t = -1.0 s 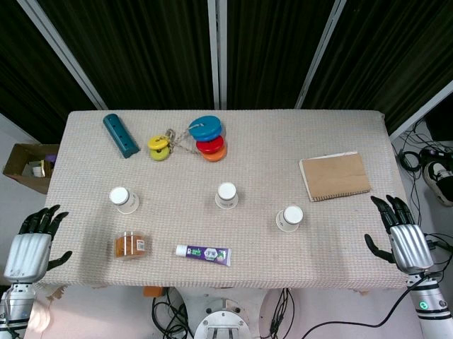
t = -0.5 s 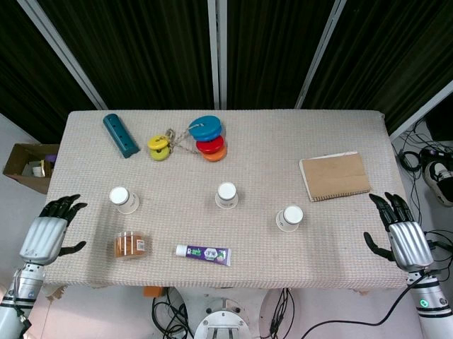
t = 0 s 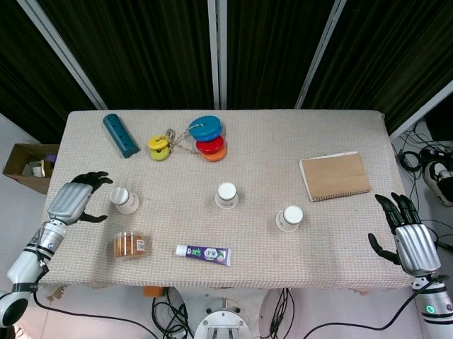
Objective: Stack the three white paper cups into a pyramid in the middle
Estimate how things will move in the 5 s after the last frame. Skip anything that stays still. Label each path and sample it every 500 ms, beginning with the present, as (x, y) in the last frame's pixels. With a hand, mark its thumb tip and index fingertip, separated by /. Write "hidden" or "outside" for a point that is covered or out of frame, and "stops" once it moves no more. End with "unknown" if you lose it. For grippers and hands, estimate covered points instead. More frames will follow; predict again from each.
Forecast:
white paper cup: (124, 200) (124, 200) (135, 195) (163, 193) (190, 194) (201, 194) (205, 195) stops
left robot hand: (107, 217)/(113, 182) (118, 209)/(122, 182) (130, 202)/(135, 181) (158, 200)/(164, 179) (186, 200)/(193, 180) (197, 200)/(204, 180) (203, 201)/(210, 181) (203, 202)/(211, 180) (199, 205)/(211, 177) (176, 200)/(185, 165) (142, 206)/(147, 166)
right robot hand: (369, 234)/(375, 195) (368, 234)/(374, 194) (368, 233)/(373, 194) (369, 233)/(375, 194) (373, 235)/(380, 196) (375, 235)/(383, 197) (377, 236)/(385, 197) (379, 236)/(387, 198) (379, 238)/(387, 199) (354, 241)/(354, 200) (315, 234)/(304, 197)

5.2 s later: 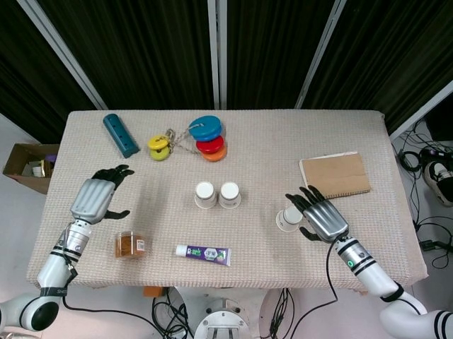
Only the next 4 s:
white paper cup: (290, 218) (288, 216) (270, 205) (234, 191) (217, 187) stops
left robot hand: (130, 212)/(134, 172) (118, 213)/(120, 172) (108, 218)/(108, 177) (102, 226)/(100, 185) (98, 229)/(95, 188) (99, 228)/(96, 187) (98, 230)/(96, 189) (97, 230)/(94, 189) (85, 226)/(83, 187)
right robot hand: (300, 227)/(286, 195) (292, 223)/(280, 203) (275, 211)/(262, 193) (238, 196)/(225, 178) (218, 191)/(205, 174) (217, 190)/(204, 173) (215, 192)/(201, 173) (224, 193)/(206, 167) (262, 189)/(246, 154)

